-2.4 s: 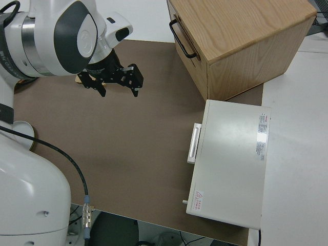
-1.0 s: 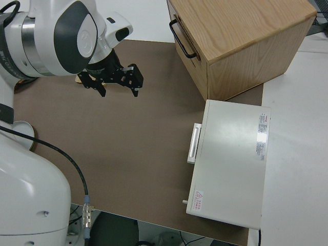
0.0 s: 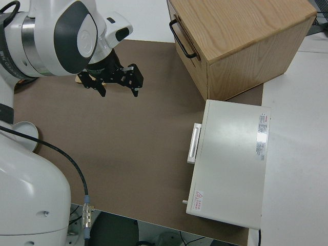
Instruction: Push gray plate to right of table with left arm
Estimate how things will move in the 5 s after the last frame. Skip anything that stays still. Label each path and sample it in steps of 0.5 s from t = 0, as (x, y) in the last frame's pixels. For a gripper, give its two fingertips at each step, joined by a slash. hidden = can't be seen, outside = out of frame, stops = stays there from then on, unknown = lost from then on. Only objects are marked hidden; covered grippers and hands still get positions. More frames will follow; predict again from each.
gray plate: (20, 140) (21, 140) (21, 139) (29, 140) (42, 140) (56, 141) (74, 144) (92, 146) (108, 149) stops
left gripper: outside outside outside outside outside (42, 139)/(40, 142) (59, 141)/(56, 146) (76, 143)/(74, 149) (92, 145)/(89, 152) (93, 148)/(88, 153) (94, 151)/(88, 155)

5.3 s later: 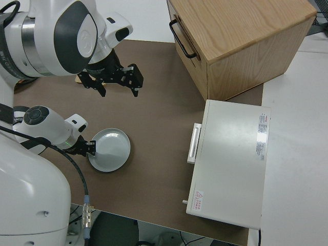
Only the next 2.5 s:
left gripper: (95, 153)/(87, 156) (85, 147)/(70, 148) (75, 140)/(53, 140) outside outside outside

